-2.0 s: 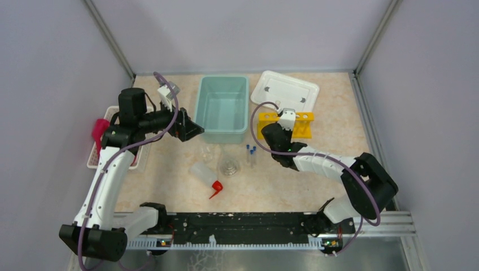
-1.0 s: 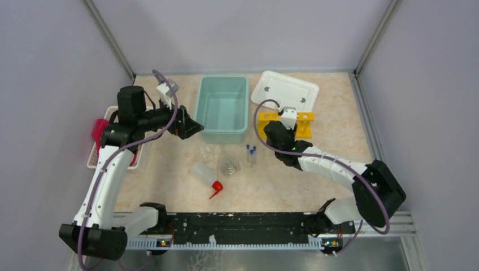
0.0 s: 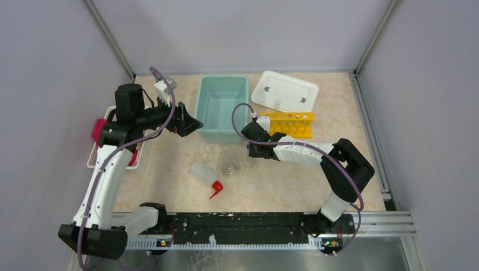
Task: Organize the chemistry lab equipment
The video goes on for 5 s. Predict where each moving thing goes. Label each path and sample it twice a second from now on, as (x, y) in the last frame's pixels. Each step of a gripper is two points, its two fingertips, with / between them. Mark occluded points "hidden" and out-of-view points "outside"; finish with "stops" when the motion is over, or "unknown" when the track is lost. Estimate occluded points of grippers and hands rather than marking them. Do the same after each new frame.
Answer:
blue-capped test tube: (254, 155) (254, 155) (254, 155) (247, 138) (223, 115) (204, 117) (203, 116) (201, 119) (200, 122) (200, 123) hidden
robot's left gripper: (188, 114)/(202, 123) (188, 114)/(202, 124) (188, 115)/(202, 124) (190, 115)/(203, 125) (199, 126)/(207, 137) (202, 127)/(207, 134) (205, 130)/(205, 131) (203, 131)/(203, 132) (201, 132)/(202, 134) (201, 133)/(202, 135) (198, 129)/(204, 140)
robot's right gripper: (252, 151)/(256, 151) (254, 152)/(257, 152) (256, 152)/(258, 152) (255, 135)/(255, 135) (219, 113)/(220, 113) (202, 116)/(202, 116) (201, 115)/(203, 115) (198, 105)/(207, 105) (194, 118)/(201, 117) (199, 117)/(201, 116) (200, 117)/(201, 117)

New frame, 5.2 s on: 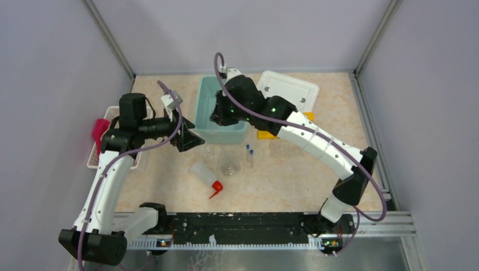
robot's right gripper: (213, 117)/(214, 117) (292, 132)/(293, 132) (291, 133)/(292, 133) (290, 134)/(291, 134) (290, 133)/(291, 133) (289, 132)/(290, 133) (288, 134)/(290, 134) (283, 138)/(293, 139) (265, 131)/(271, 132) (251, 149)/(256, 149) (252, 154)/(256, 154)

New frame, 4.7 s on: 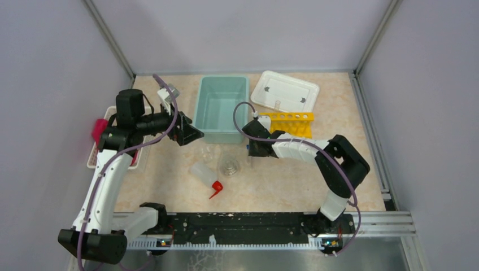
blue-capped test tube: (251, 159) (254, 160) (239, 141) (225, 122) (212, 118) (203, 119) (201, 123) (201, 125) hidden hidden hidden
robot's left gripper: (192, 121)/(204, 133) (192, 121)/(204, 133) (193, 120)/(204, 133) (199, 124)/(207, 136) (204, 127)/(209, 136) (207, 132)/(208, 134) (205, 135)/(205, 137) (203, 136)/(204, 138) (199, 130)/(207, 145) (195, 127)/(206, 140) (195, 127)/(206, 140)
robot's right gripper: (252, 152)/(256, 152) (254, 154)/(256, 154) (261, 144)/(261, 144) (231, 111)/(231, 111) (204, 114)/(204, 114) (201, 113)/(202, 113) (197, 115)/(205, 115) (194, 119)/(200, 118) (206, 120)/(207, 119) (296, 127)/(297, 127) (304, 134)/(305, 134)

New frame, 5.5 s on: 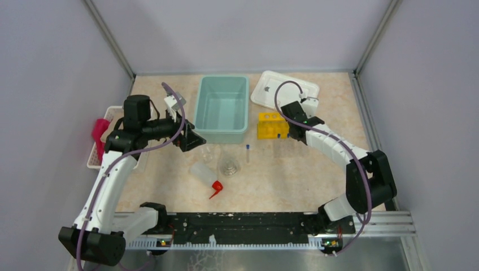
blue-capped test tube: (248, 153) (248, 153) (248, 153) (248, 153) (248, 153) (248, 153) (248, 153) (248, 154) hidden (219, 118) (210, 120)
robot's left gripper: (195, 127)/(206, 140) (195, 126)/(206, 139) (195, 126)/(206, 139) (195, 126)/(206, 139) (195, 126)/(206, 139) (193, 124)/(205, 136) (192, 121)/(205, 134) (192, 119)/(205, 132) (193, 120)/(205, 132) (200, 123)/(208, 135) (206, 127)/(212, 137)
robot's right gripper: (302, 133)/(303, 133) (302, 132)/(303, 133) (300, 133)/(300, 133) (299, 135)/(300, 136) (295, 130)/(301, 132) (255, 140)/(261, 140) (246, 148)/(251, 148) (249, 151)/(252, 152) (258, 142)/(259, 142) (233, 117)/(234, 117) (206, 121)/(207, 121)

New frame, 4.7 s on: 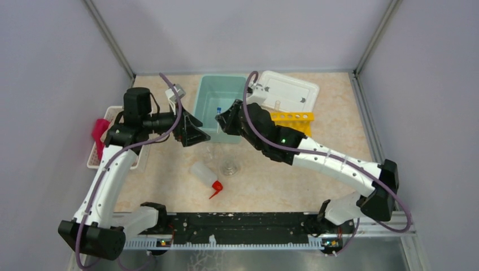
blue-capped test tube: (219, 118) (205, 121) (204, 123) (204, 124) hidden hidden hidden hidden hidden hidden hidden
robot's left gripper: (203, 124)/(210, 136) (207, 128)/(212, 136) (208, 131)/(209, 133) (207, 133)/(207, 135) (204, 130)/(209, 139) (199, 124)/(210, 136) stops
robot's right gripper: (218, 116)/(219, 116) (204, 121)/(205, 121) (199, 117)/(207, 117) (199, 119)/(205, 119) (206, 121)/(208, 121) (282, 127)/(283, 128) (305, 143)/(307, 143) (307, 142)/(309, 143) (306, 142)/(307, 142) (306, 143)/(307, 144) (304, 147)/(308, 148)

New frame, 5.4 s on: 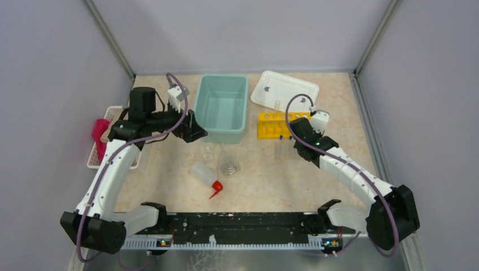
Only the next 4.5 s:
clear glass flask: (229, 165) (229, 165) (229, 165) (229, 163) (229, 135) (229, 111) (228, 103) (227, 100) hidden hidden
robot's left gripper: (194, 122)/(207, 132) (182, 119)/(196, 124) (181, 124)/(195, 129) (180, 124)/(195, 129) (180, 123)/(194, 128) (181, 127)/(196, 131) (186, 126)/(199, 129) (187, 128)/(200, 131) (186, 127)/(198, 131) (181, 126)/(194, 130)
robot's right gripper: (303, 142)/(309, 144) (247, 153)/(253, 152) (220, 163)/(232, 158) (226, 161)/(228, 160) (222, 133)/(225, 132) (227, 92)/(231, 91) (227, 97)/(230, 96) (226, 101)/(229, 100) (225, 96)/(228, 95) (224, 96)/(235, 93)

